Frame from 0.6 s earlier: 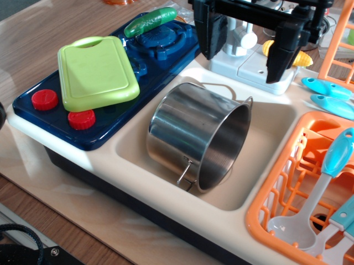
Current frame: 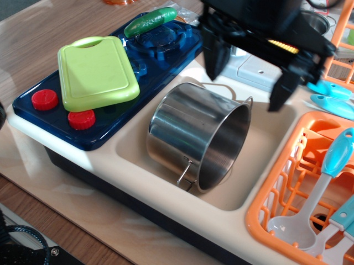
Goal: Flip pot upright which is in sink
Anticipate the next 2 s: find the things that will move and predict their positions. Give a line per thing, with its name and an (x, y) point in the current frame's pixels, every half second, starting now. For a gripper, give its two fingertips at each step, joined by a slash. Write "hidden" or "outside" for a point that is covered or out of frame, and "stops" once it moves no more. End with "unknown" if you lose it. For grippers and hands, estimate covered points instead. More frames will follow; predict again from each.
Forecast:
black robot gripper: (213, 80)/(273, 112) (212, 99)/(262, 135) (204, 102)/(248, 141) (191, 98)/(227, 130) (178, 103)/(197, 120)

